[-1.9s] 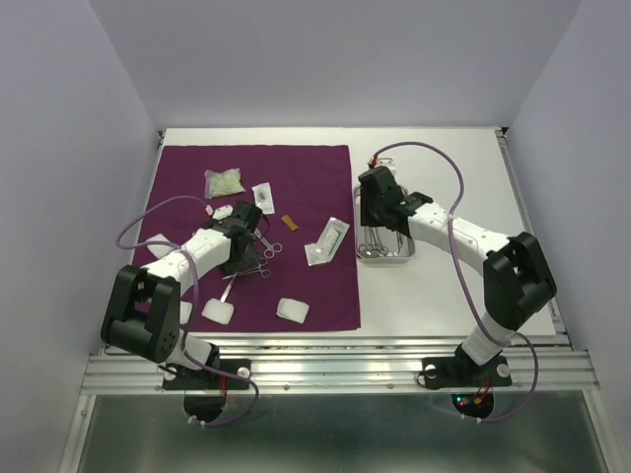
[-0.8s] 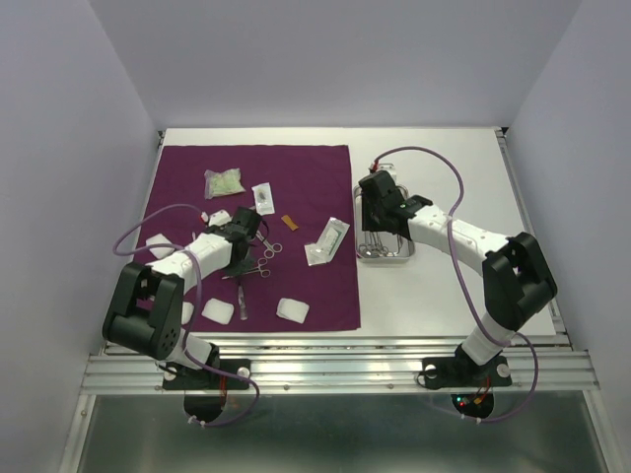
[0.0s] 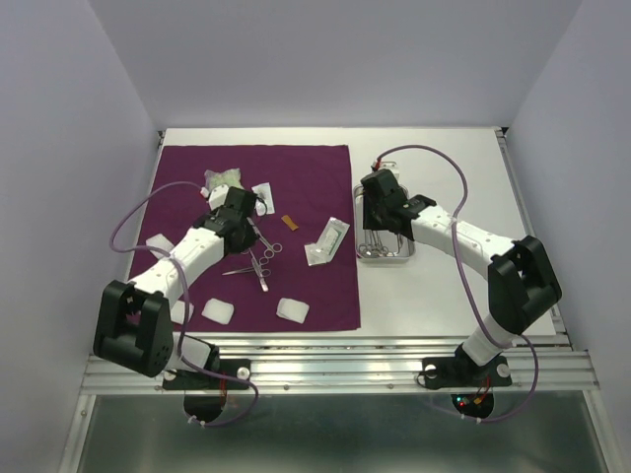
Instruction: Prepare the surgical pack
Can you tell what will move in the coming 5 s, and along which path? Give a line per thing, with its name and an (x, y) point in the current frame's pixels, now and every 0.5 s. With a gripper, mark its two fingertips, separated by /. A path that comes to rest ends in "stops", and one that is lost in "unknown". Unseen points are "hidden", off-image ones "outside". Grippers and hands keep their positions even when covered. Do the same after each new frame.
slim steel tweezers: (257, 269) (285, 256) (295, 252) (296, 253) (296, 253) hidden hidden (387, 224) (393, 228) (398, 230) (399, 230)
left gripper: (246, 252)/(251, 250) (272, 238)/(277, 235) (254, 226)/(270, 214) (221, 229)/(244, 209) (209, 235)/(233, 215) (209, 236)/(232, 216) (208, 236)/(232, 216) (208, 236)/(232, 217) (207, 236)/(231, 217) (208, 245)/(233, 226) (209, 250)/(234, 230)
right gripper: (367, 229)/(386, 230) (359, 232)/(378, 233) (331, 240)/(350, 238) (298, 253)/(316, 249) (290, 259)/(302, 256) (311, 250)/(318, 248) (341, 234)/(347, 232) (376, 225)/(382, 223) (386, 230)/(396, 228) (373, 228)/(390, 228) (344, 229)/(363, 229)

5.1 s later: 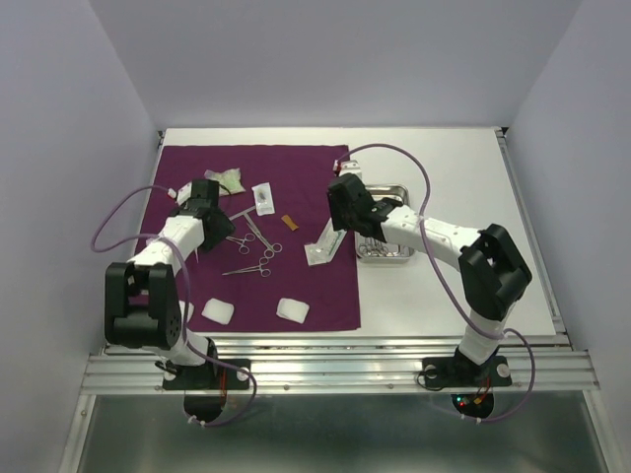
small ring-handled forceps: (237, 241) (237, 241) (236, 238) (236, 235) (258, 228) (282, 221) (306, 214) (307, 214) (306, 213) (309, 214) (337, 219)
left gripper: (210, 249)/(235, 230) (221, 240)/(235, 231) (224, 237)/(234, 229) (228, 234)/(234, 228) (249, 226)/(261, 218) (271, 218)/(290, 209) (293, 209)/(319, 199) (267, 212)/(293, 199) (242, 219)/(267, 203) (220, 225)/(243, 206) (219, 225)/(243, 206)
right gripper: (336, 231)/(355, 230) (336, 232)/(355, 231) (338, 233)/(356, 232) (339, 234)/(358, 233) (342, 231)/(361, 230) (345, 226)/(364, 226) (348, 222)/(367, 222) (325, 212)/(342, 211) (311, 216)/(325, 214) (302, 220)/(313, 217) (331, 224)/(341, 222)

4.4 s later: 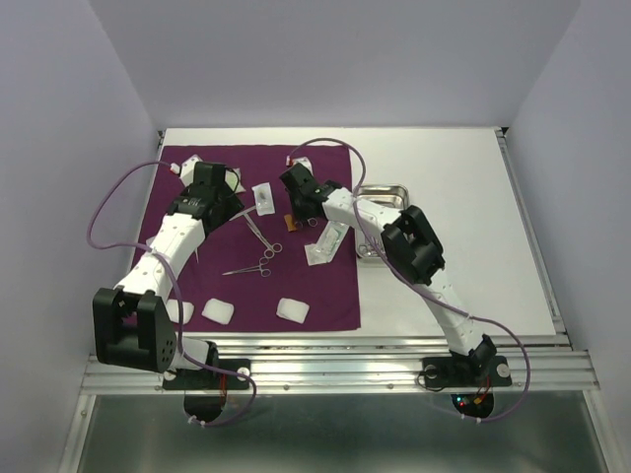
small ring-handled forceps: (306, 213) (334, 218) (362, 224) (385, 229) hidden hidden hidden hidden hidden hidden (385, 232)
long white sterile packet: (330, 239) (330, 239) (330, 239) (330, 239) (330, 239) (330, 239) (330, 239) (330, 239) (331, 239) (334, 232) (344, 216)
right gripper: (299, 220)/(310, 217) (327, 224)/(338, 221) (355, 227)/(366, 226) (373, 231)/(384, 230) (347, 233)/(363, 231) (322, 235)/(342, 233) (309, 236)/(331, 233) (316, 236)/(335, 233) (322, 236)/(336, 233) (327, 231)/(334, 230) (337, 216)/(344, 214)

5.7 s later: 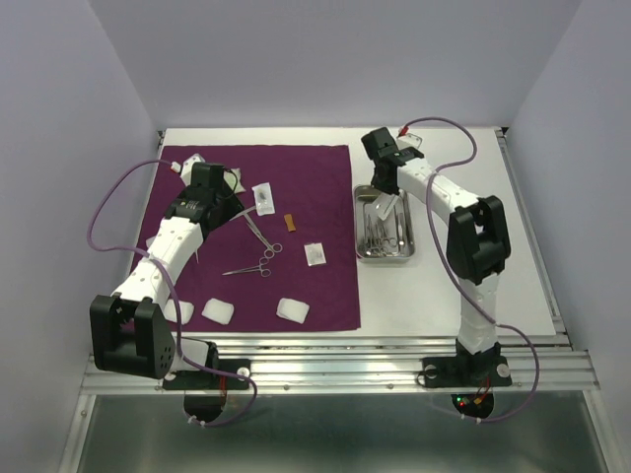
right gripper: (385, 193)/(391, 194) (376, 189)/(383, 192) (378, 195)/(388, 199) (374, 192)/(393, 204) (374, 195)/(400, 216) (365, 200)/(393, 222) (351, 205)/(379, 224) (340, 214)/(369, 229) (329, 223)/(359, 234) (318, 232)/(348, 239) (307, 242)/(338, 244)

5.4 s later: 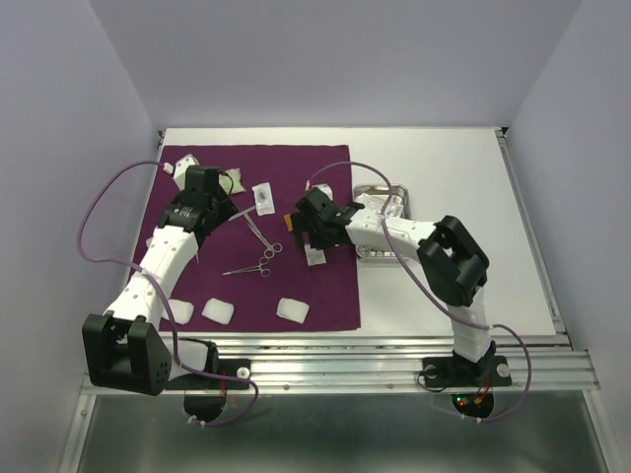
right gripper: (299, 248)/(330, 247) (300, 256)/(329, 252) (306, 256)/(330, 252) (312, 254)/(332, 250) (315, 250)/(335, 246) (314, 242)/(339, 238) (313, 255)/(333, 241) (303, 259)/(322, 259) (300, 260)/(314, 267) (305, 259)/(314, 262) (312, 255)/(319, 258)

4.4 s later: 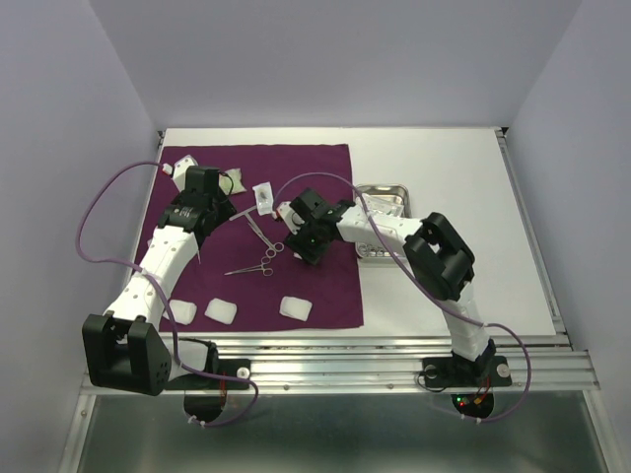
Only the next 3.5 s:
small square white packet: (308, 254) (311, 251) (318, 244) hidden (375, 210) (374, 212) (374, 212) hidden
left gripper: (214, 231)/(238, 211) (214, 231)/(238, 211) (214, 231)/(238, 211) (214, 231)/(238, 211) (214, 231)/(238, 211) (214, 231)/(238, 211) (213, 231)/(237, 212) (216, 260)/(243, 239)
right gripper: (305, 259)/(314, 263) (311, 256)/(318, 258) (317, 250)/(323, 249) (347, 222)/(354, 221) (366, 208)/(378, 207) (359, 208)/(384, 207) (339, 202)/(366, 200) (317, 218)/(344, 214)

